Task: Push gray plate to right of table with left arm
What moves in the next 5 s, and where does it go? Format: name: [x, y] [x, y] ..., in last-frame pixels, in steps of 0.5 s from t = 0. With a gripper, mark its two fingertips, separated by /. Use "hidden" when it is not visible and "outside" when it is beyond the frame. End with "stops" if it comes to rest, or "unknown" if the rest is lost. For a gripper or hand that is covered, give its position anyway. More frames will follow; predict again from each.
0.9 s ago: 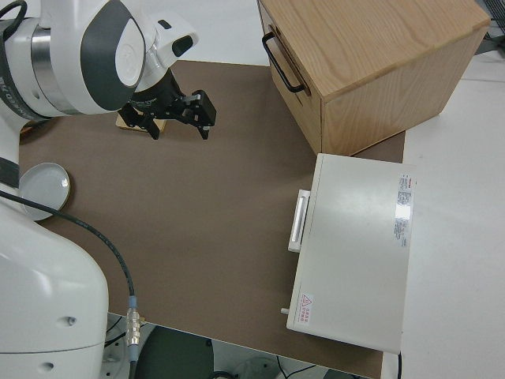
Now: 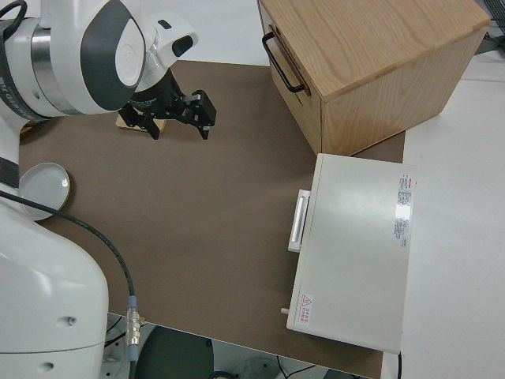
gray plate: [43, 191] [43, 191] [43, 191] [43, 191] [43, 191] [43, 191] [44, 192] [45, 192] [50, 194] [57, 195] [81, 197]
left gripper: outside outside outside outside outside [23, 187]/[15, 193] [24, 189]/[17, 194] [25, 192]/[20, 195] [31, 193]/[27, 196] [38, 193]/[35, 197] [62, 196]/[59, 199]

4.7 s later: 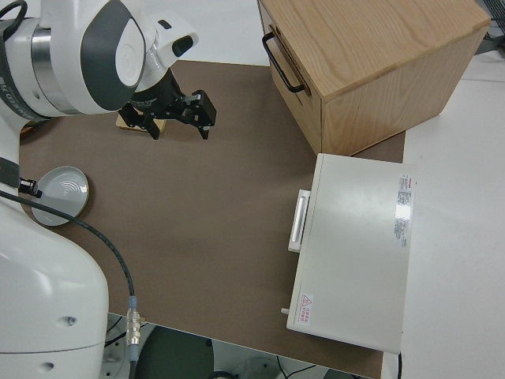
gray plate: [60, 196] [92, 198] [122, 202] [148, 206] [174, 211] [186, 214] [192, 217] [198, 220] stops
left gripper: [41, 193]/[38, 197] [72, 197]/[69, 200] [101, 201]/[98, 204] [126, 207]/[122, 210] [150, 212]/[147, 216] [162, 213]/[152, 217] [168, 212]/[150, 216] [175, 211]/[149, 215] [139, 192]/[111, 193] outside outside

